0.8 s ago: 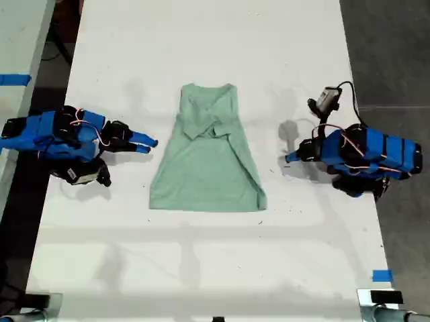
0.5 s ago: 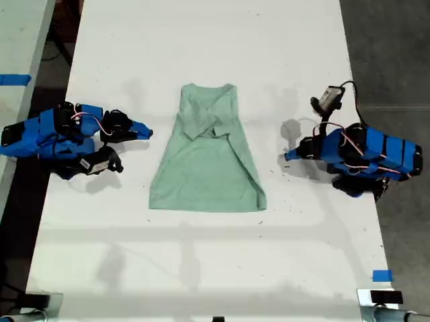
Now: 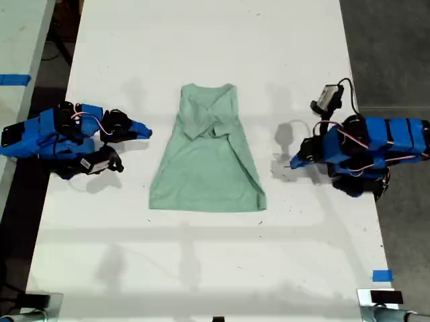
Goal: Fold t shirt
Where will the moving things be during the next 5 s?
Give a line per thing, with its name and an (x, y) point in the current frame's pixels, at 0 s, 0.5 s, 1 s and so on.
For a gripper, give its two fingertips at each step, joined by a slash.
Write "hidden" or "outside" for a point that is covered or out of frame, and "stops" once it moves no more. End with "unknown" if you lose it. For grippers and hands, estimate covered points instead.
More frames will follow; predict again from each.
robot's right gripper: (296, 164)/(295, 164) (273, 180)/(252, 179) (267, 186)/(255, 186) (268, 184)/(266, 184) (249, 180)/(248, 180) (225, 188)/(224, 188) (218, 187)/(200, 191) (265, 161)/(246, 161) (292, 172)/(281, 171) (291, 164)/(284, 163) (291, 163)/(289, 163)

